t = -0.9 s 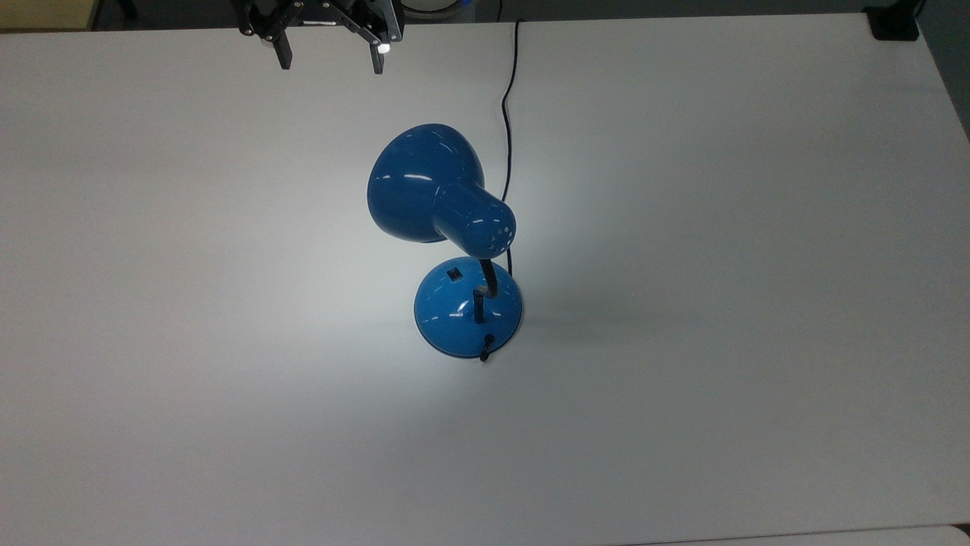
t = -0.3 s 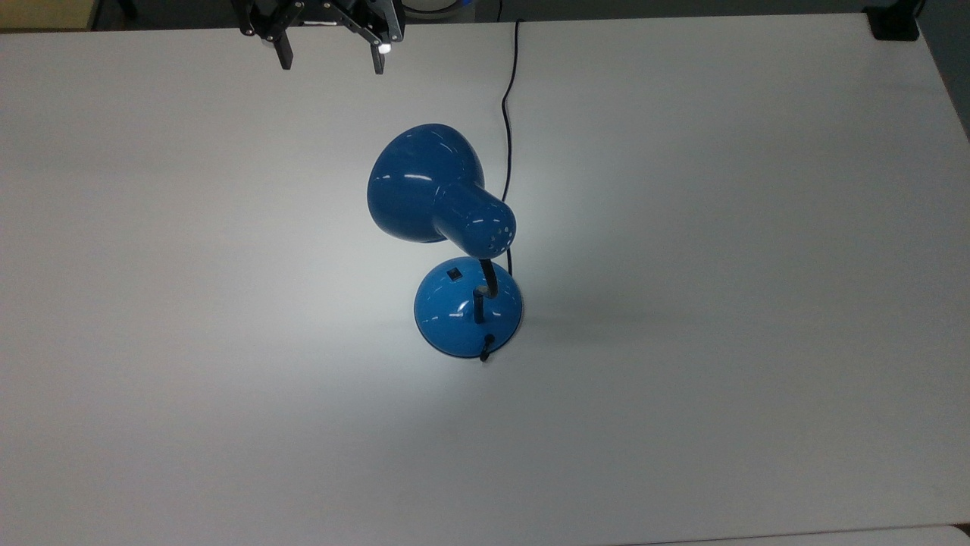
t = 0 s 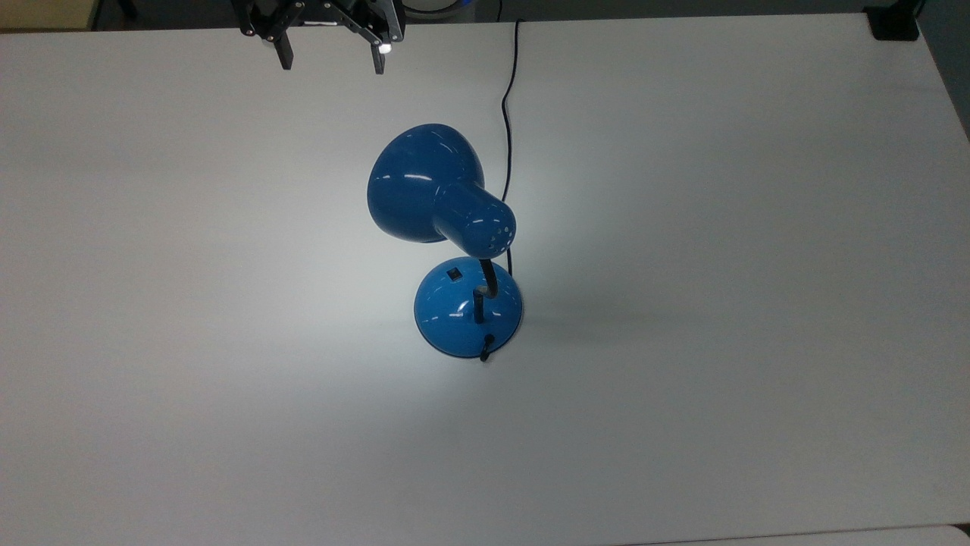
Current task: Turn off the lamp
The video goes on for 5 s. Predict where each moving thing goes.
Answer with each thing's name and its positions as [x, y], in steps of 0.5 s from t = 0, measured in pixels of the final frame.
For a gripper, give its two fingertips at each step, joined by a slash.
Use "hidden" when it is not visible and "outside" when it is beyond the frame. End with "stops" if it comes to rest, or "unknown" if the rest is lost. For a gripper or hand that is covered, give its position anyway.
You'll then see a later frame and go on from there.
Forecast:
gripper: [296, 64]/[378, 68] [303, 80]/[383, 68] [348, 126]/[412, 111] [404, 185]/[409, 184] [432, 241]/[433, 241] [447, 264]/[448, 264] [453, 274]/[454, 274] [453, 274]/[454, 274] [453, 274]/[454, 274] [455, 255]/[456, 255] [427, 150]/[437, 150]

